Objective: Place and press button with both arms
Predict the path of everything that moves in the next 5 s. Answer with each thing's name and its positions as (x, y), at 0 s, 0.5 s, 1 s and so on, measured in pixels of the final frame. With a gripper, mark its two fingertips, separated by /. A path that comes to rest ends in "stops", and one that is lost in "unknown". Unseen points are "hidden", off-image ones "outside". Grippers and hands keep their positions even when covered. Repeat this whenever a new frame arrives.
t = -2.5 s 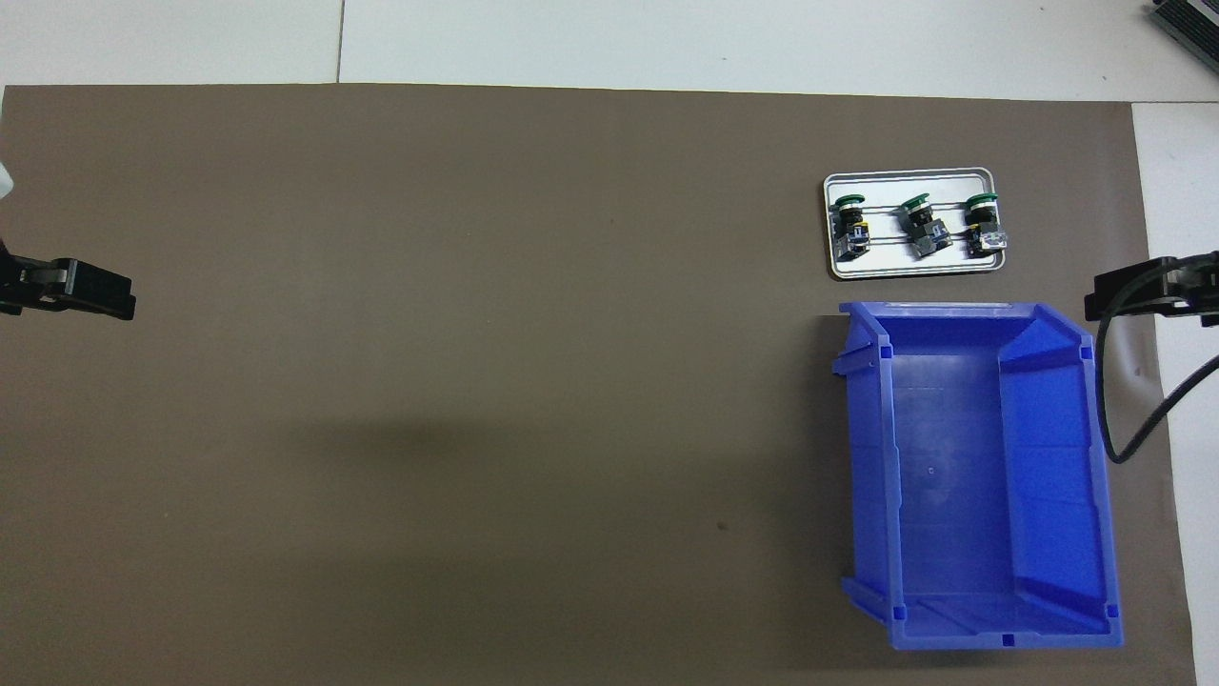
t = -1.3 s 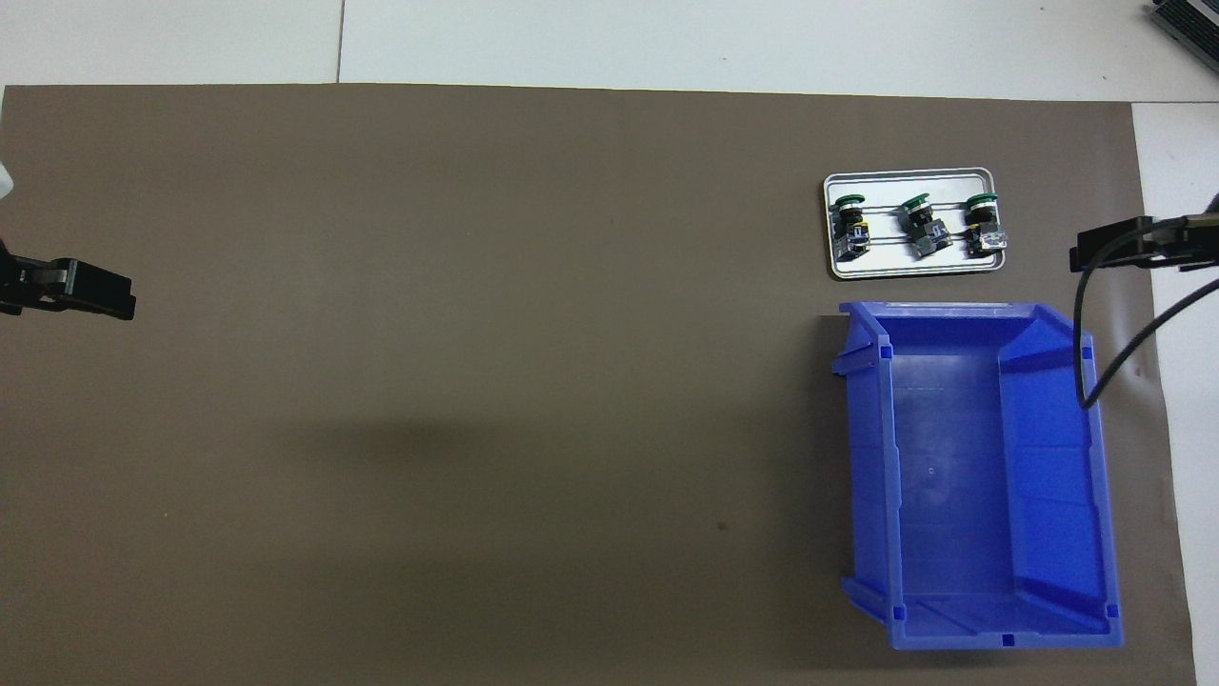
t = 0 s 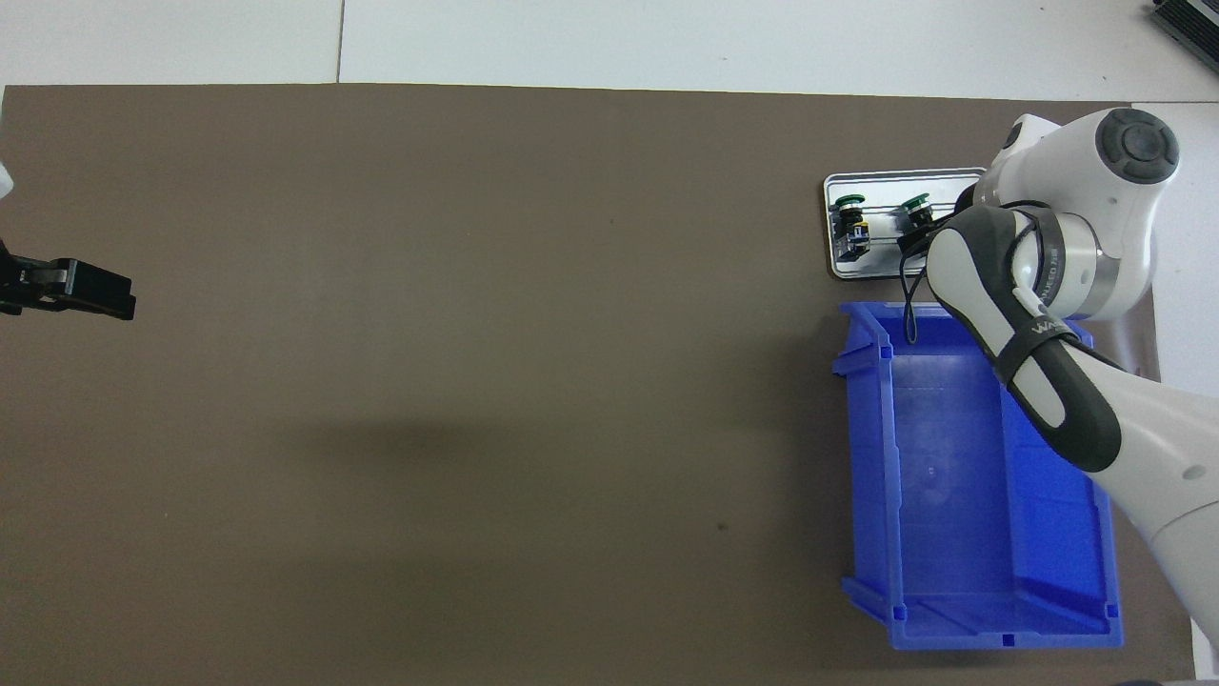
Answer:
green push button: (924, 225) (924, 225) (917, 202) (914, 175) hidden hidden (470, 366) (468, 376) (465, 383) hidden (465, 383)
robot's left gripper: (119, 305)/(12, 301) (119, 305)/(12, 301) (119, 305)/(12, 301) (119, 305)/(12, 301) (119, 305)/(12, 301) (128, 305)/(21, 299) (138, 300)/(31, 292) (164, 314)/(65, 293) (184, 310)/(93, 282) (214, 306)/(128, 273) (349, 302)/(280, 254)
robot's right gripper: (963, 227)/(905, 249) (936, 241)/(915, 248) (923, 228)/(900, 230) (909, 215)/(886, 201) (718, 282)/(705, 256) (544, 346)/(542, 320) (456, 382)/(457, 358) (452, 386)/(453, 362) (445, 401)/(446, 368) (453, 421)/(444, 352) (610, 336)/(578, 265)

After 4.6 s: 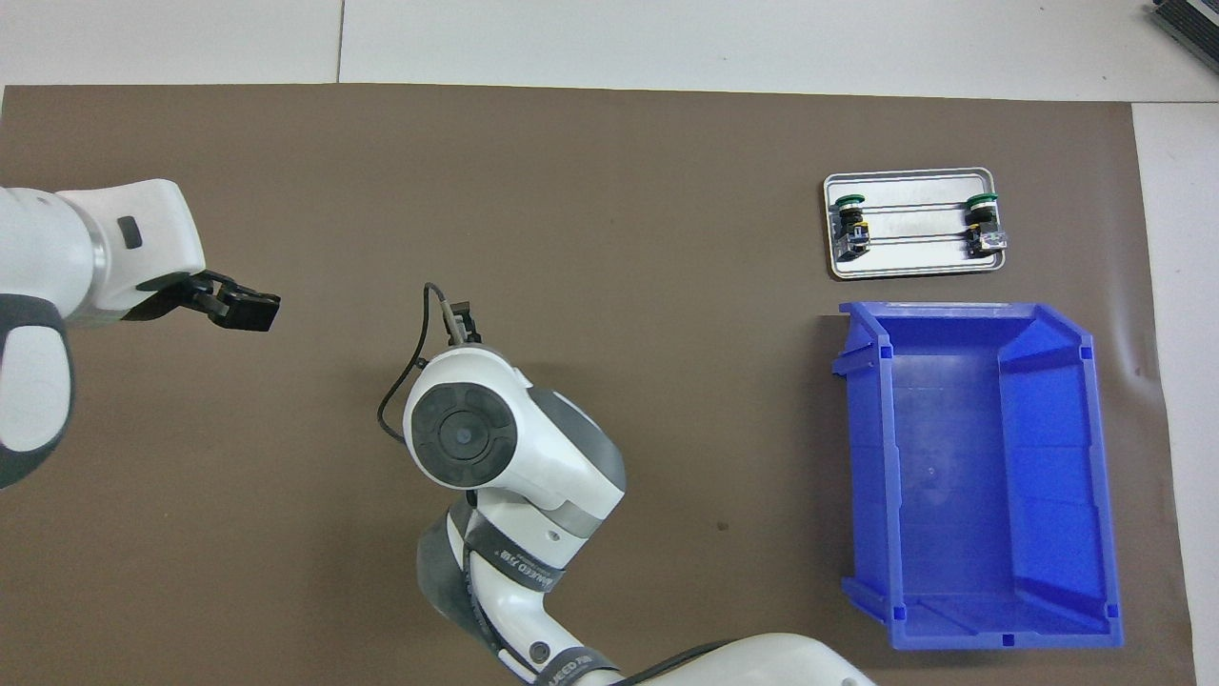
robot's left gripper: (245, 302)/(162, 264) (375, 310)/(316, 256) (421, 348)/(387, 287) (465, 386)/(437, 328) (480, 399)/(454, 344) (494, 405)/(469, 353) (496, 400)/(478, 361) (493, 392)/(482, 368) (489, 384)/(485, 375) (488, 371)/(485, 365) (480, 371)/(477, 365)
robot's right gripper: (477, 402)/(462, 331) (669, 314)/(628, 245) (882, 246)/(813, 199) (1061, 256)/(975, 221) outside/(1115, 283) outside/(1111, 303) stops

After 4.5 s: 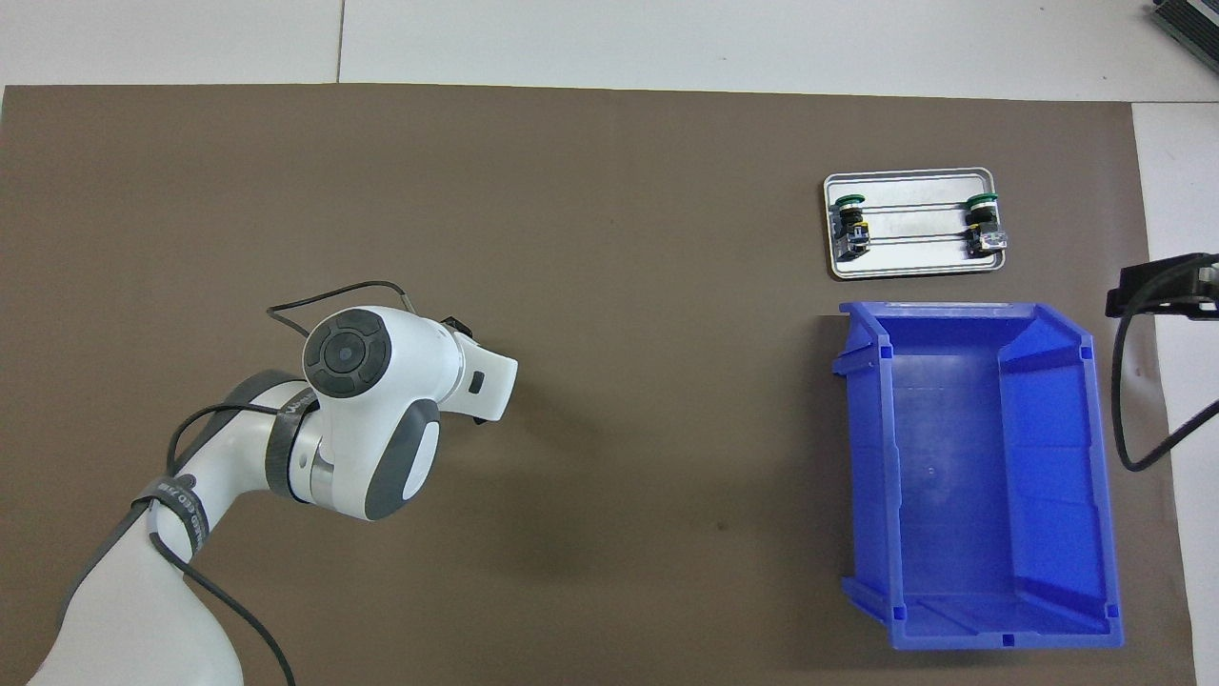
green push button: hidden hidden hidden hidden hidden (448, 364) (451, 365) (459, 378) (465, 390) (469, 398) (470, 400)
robot's left gripper: (488, 371)/(485, 365) (480, 371)/(477, 365) (473, 368)/(470, 362) (468, 364)/(465, 358) (472, 363)/(469, 358) (471, 364)/(469, 358) (482, 365)/(480, 359) (492, 382)/(490, 376) (498, 388)/(496, 382) (502, 397)/(500, 391) (503, 401)/(499, 388)

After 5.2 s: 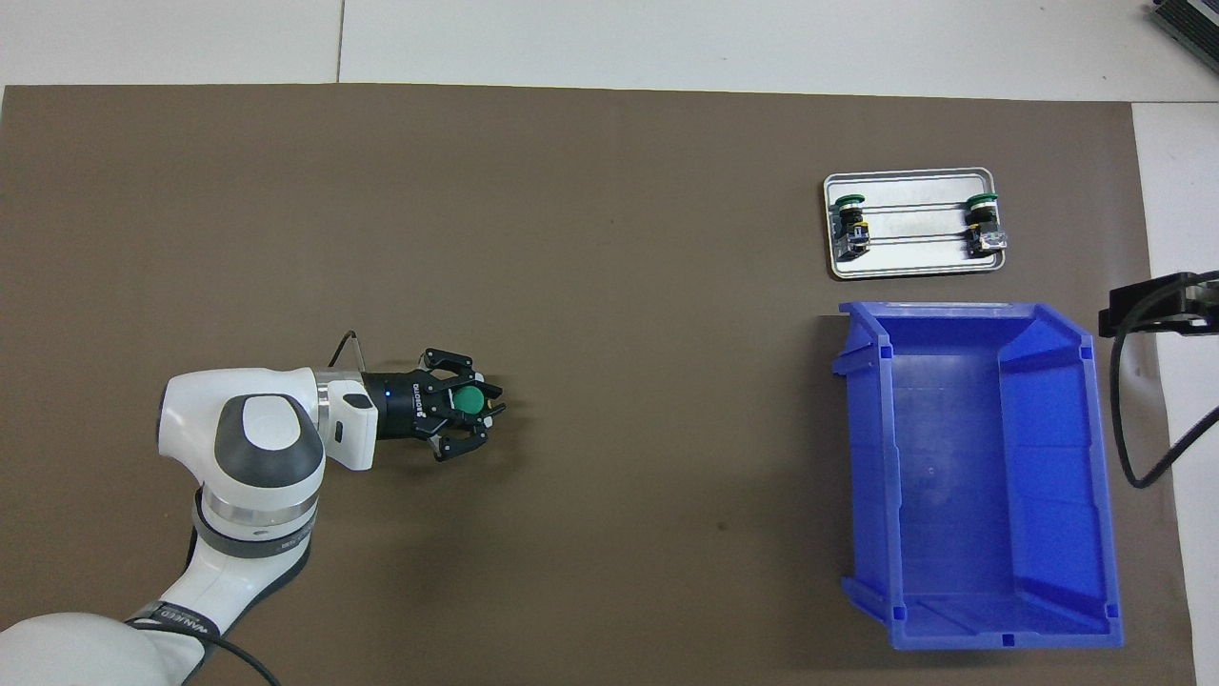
robot's left gripper: (503, 406)/(497, 382) (500, 420)/(489, 368) (500, 420)/(486, 364) (509, 382)/(488, 330) (508, 333)/(481, 285) (496, 322)/(464, 279) (486, 351)/(436, 316) (490, 384)/(456, 368) (467, 407)/(457, 403) stops

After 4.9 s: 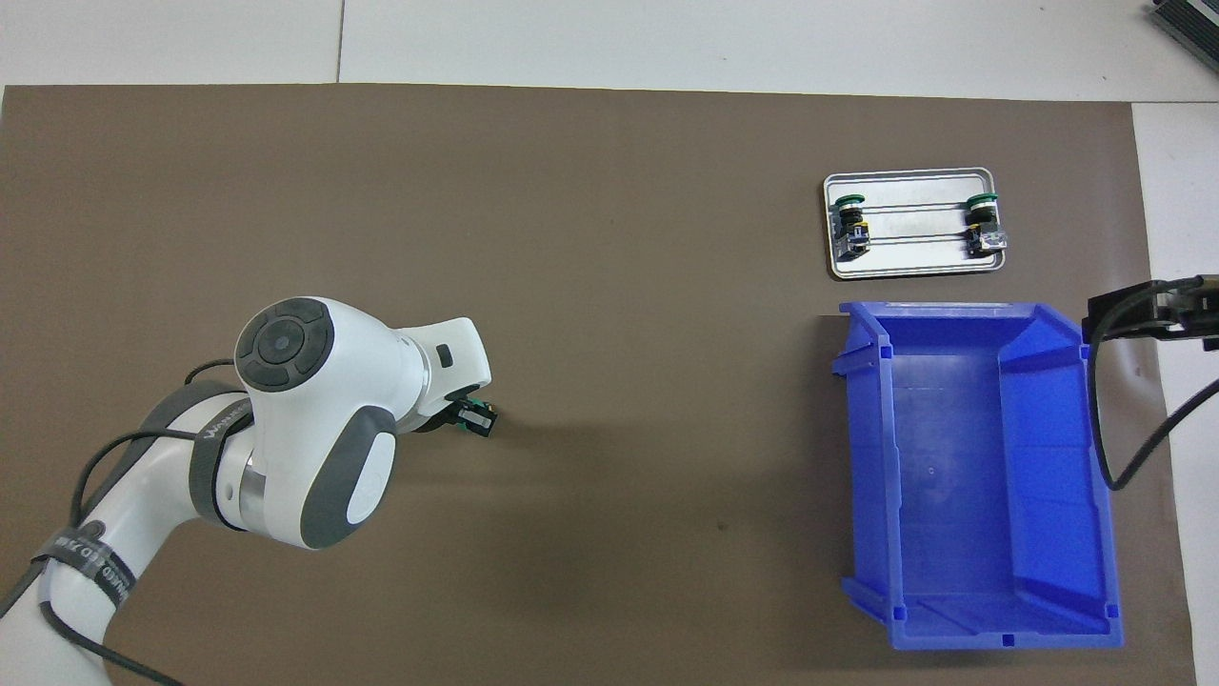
robot's left gripper: (471, 408)/(462, 405) (471, 409)/(464, 406) (474, 409)/(465, 405) (408, 378)/(396, 372) (275, 341)/(258, 336) (201, 317)/(170, 311) (174, 315)/(130, 309) (189, 285)/(92, 272) (188, 285)/(91, 273) (186, 286)/(89, 273) (177, 282)/(76, 274)
robot's right gripper: (1199, 343)/(1089, 335) (1199, 343)/(1088, 336) (1199, 343)/(1088, 336) (1198, 344)/(1088, 337) (1198, 344)/(1088, 337) (1198, 345)/(1088, 337) (1198, 345)/(1088, 337) (1198, 345)/(1088, 338) (1198, 345)/(1087, 338) (1196, 346)/(1086, 339) (1115, 336)/(1014, 333)

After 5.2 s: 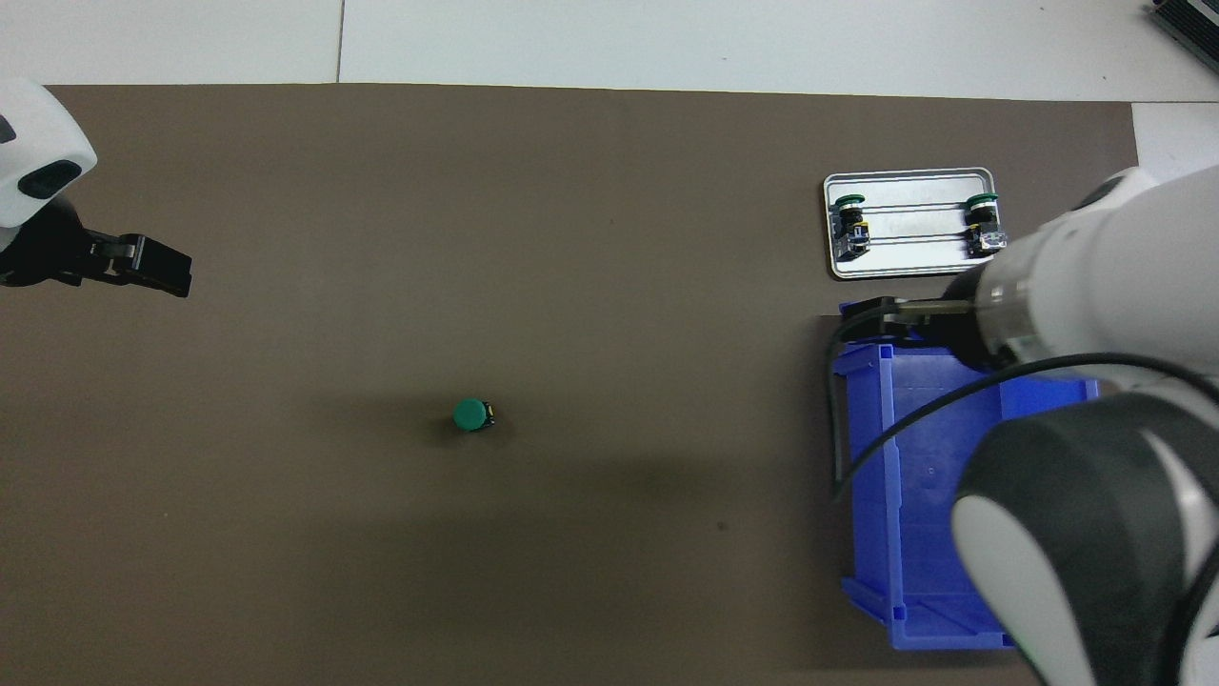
green push button: (474, 414) (474, 414) hidden hidden hidden hidden hidden (968, 309) hidden hidden (937, 421)
robot's left gripper: (176, 282)/(73, 272) (167, 282)/(63, 273) (153, 283)/(48, 275) stops
robot's right gripper: (961, 340)/(864, 334) (585, 388)/(505, 372) (499, 395)/(427, 388) (500, 409)/(440, 403) (490, 404)/(462, 402) (558, 334)/(528, 329) (795, 256)/(763, 255) (960, 292)/(931, 295) (953, 391)/(927, 394) (951, 416)/(913, 420) (977, 380)/(908, 383)

